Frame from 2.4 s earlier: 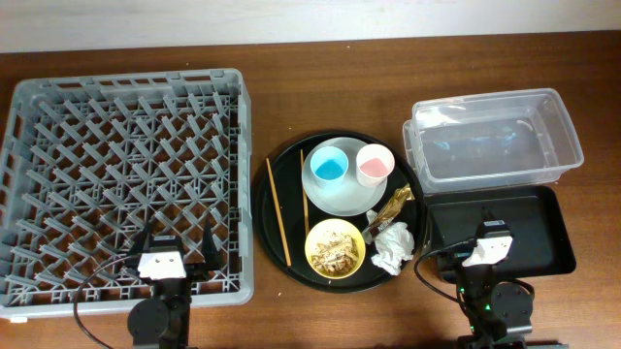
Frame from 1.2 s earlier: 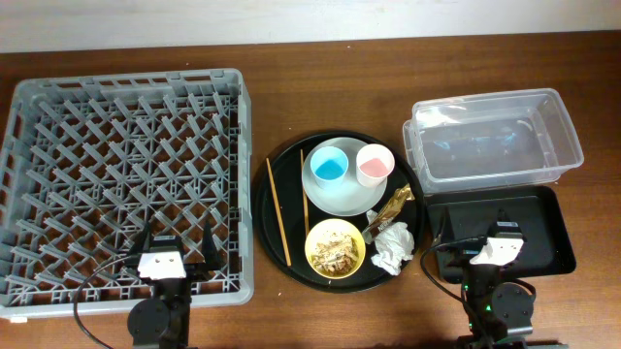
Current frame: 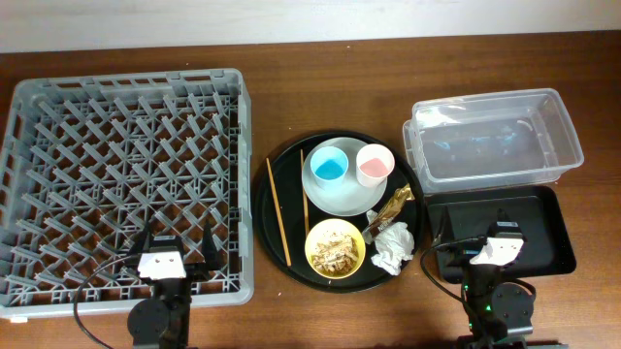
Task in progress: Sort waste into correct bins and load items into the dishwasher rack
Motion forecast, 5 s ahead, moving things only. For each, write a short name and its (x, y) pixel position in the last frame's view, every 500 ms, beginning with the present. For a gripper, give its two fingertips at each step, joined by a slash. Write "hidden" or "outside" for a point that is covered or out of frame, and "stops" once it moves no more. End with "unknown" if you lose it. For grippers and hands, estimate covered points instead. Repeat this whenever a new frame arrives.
wooden chopstick: (278, 212) (278, 212) (278, 212) (278, 212) (278, 212) (278, 212) (278, 212) (280, 212) (282, 212) (283, 211) (262, 209)
robot's left gripper: (152, 224)/(205, 221) (152, 224)/(205, 221) (152, 224)/(205, 221) (152, 224)/(205, 221) (135, 218)/(196, 218) (208, 175)/(232, 173) (252, 194)/(268, 194) (269, 208)/(284, 206) (276, 211)/(286, 209) (284, 214)/(284, 214) (249, 172)/(249, 172)

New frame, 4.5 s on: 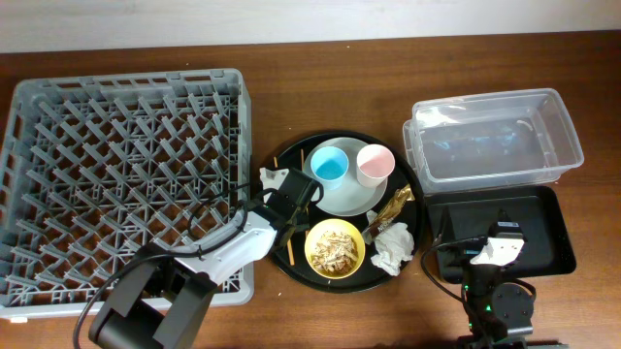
wooden chopstick: (283, 211) (262, 209) (242, 206) (229, 205) stops
wooden chopstick: (305, 202) (305, 202) (305, 202) (305, 202) (305, 202) (305, 202) (306, 201) (292, 173) (233, 164) (229, 180) (227, 187)
robot's left gripper: (284, 214)/(284, 214) (249, 172)/(249, 172) (211, 189)/(235, 189) (242, 182)/(264, 180) (304, 207)/(316, 207) (303, 216)/(315, 216) (307, 214)/(307, 214) (290, 189)/(290, 189) (233, 179)/(233, 179) (206, 179)/(254, 179) (293, 170)/(325, 178)

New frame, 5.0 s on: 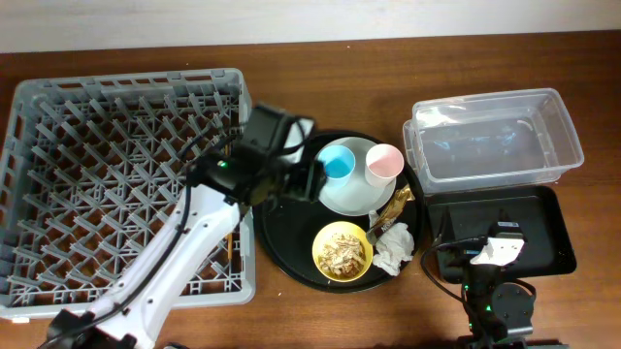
blue cup: (336, 166) hidden hidden hidden hidden hidden hidden (242, 105) (233, 123) (237, 128) (230, 123)
robot's left gripper: (293, 170)/(325, 178) (347, 148)/(383, 166) (334, 171)/(366, 185) (334, 172)/(352, 180) (344, 170)/(353, 175) (344, 175)/(344, 175) (309, 110)/(309, 110) (234, 99)/(234, 99) (229, 120)/(229, 120) (228, 118)/(228, 118) (220, 133)/(222, 128)

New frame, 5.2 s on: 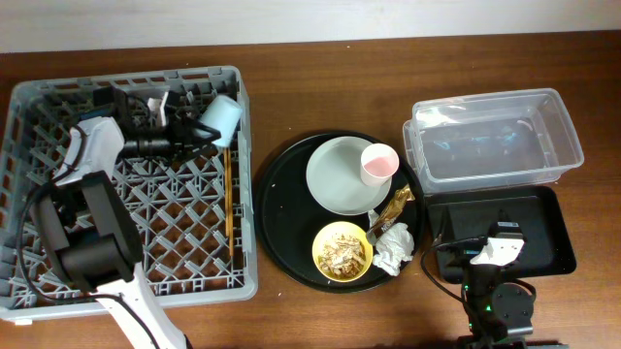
blue cup: (220, 120) (219, 142) (219, 142) (219, 142) (219, 142) hidden hidden hidden hidden (219, 142) hidden
pink cup: (379, 164) (379, 164) (379, 164) (379, 164) (379, 164) (379, 164) (379, 164) (382, 156) (389, 137) (334, 111) (318, 122)
robot's left gripper: (214, 144)/(220, 135) (181, 127)/(199, 118) (262, 121)/(282, 123) (306, 151)/(330, 158) (215, 131)/(271, 139) (207, 131)/(263, 137) (214, 160)/(267, 163) (215, 162)/(267, 164) (228, 153)/(277, 154) (257, 123)/(262, 138) (285, 120)/(280, 147)
robot's right gripper: (447, 208)/(498, 210) (447, 208)/(498, 210) (447, 208)/(498, 210) (447, 208)/(498, 210) (446, 204)/(502, 196) (417, 130)/(441, 127) (357, 165)/(377, 158) (359, 174)/(370, 170) (367, 155)/(367, 154) (351, 119)/(352, 119) (321, 138)/(321, 138)

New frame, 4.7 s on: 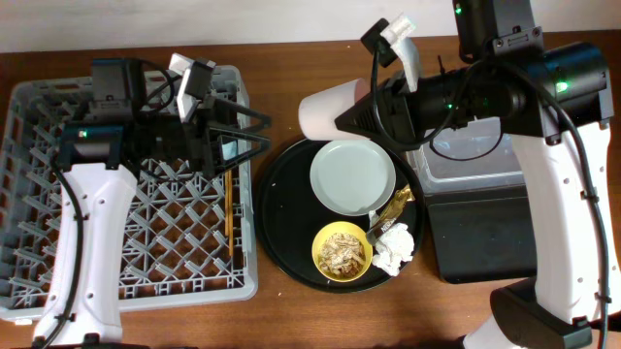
pink cup: (334, 111) (307, 130) (297, 132) (279, 134) (224, 141) (208, 161) (215, 177) (221, 184) stops
crumpled white napkin: (392, 245) (392, 245) (392, 245) (392, 245) (392, 245) (392, 245) (392, 245) (392, 245) (393, 245) (393, 245) (420, 211)
gold wrapper: (391, 213) (391, 213) (391, 213) (391, 213) (391, 213) (391, 213) (391, 213) (391, 213) (389, 211) (385, 206) (383, 203)
robot's left gripper: (270, 120)/(269, 143) (285, 120)/(280, 148) (299, 133)/(293, 159) (293, 139)/(292, 162) (197, 162)/(223, 162) (186, 187)/(212, 184) (184, 186)/(221, 181) (176, 170)/(223, 162) (162, 165)/(215, 158) stops
robot's right gripper: (337, 124)/(337, 124) (312, 146)/(312, 146) (302, 145)/(302, 144) (308, 146)/(311, 132) (401, 112)/(421, 106) (412, 115)/(435, 110) (410, 137)/(434, 134) (396, 174)/(427, 170) (382, 234)/(413, 235) (389, 240)/(394, 241) (414, 181)/(415, 181)

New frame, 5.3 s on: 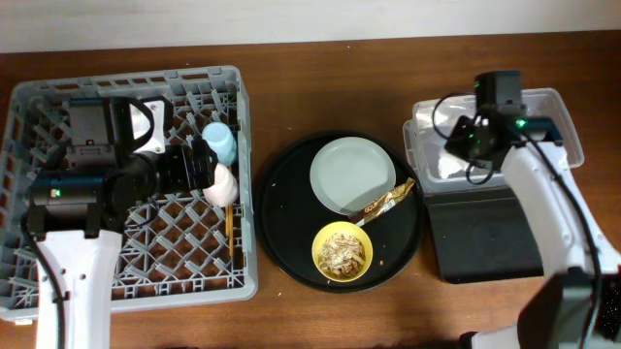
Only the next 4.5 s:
gold wrapper: (383, 203) (383, 203) (383, 203) (384, 204) (428, 177) (469, 158) (493, 171) stops
robot's right gripper: (463, 145)/(472, 149) (429, 152)/(475, 173) (370, 193)/(395, 203) (375, 204)/(393, 212) (396, 176)/(396, 176) (477, 135)/(492, 149) (431, 151)/(482, 167) (313, 274)/(340, 258) (312, 277)/(329, 265) (320, 269)/(321, 269)

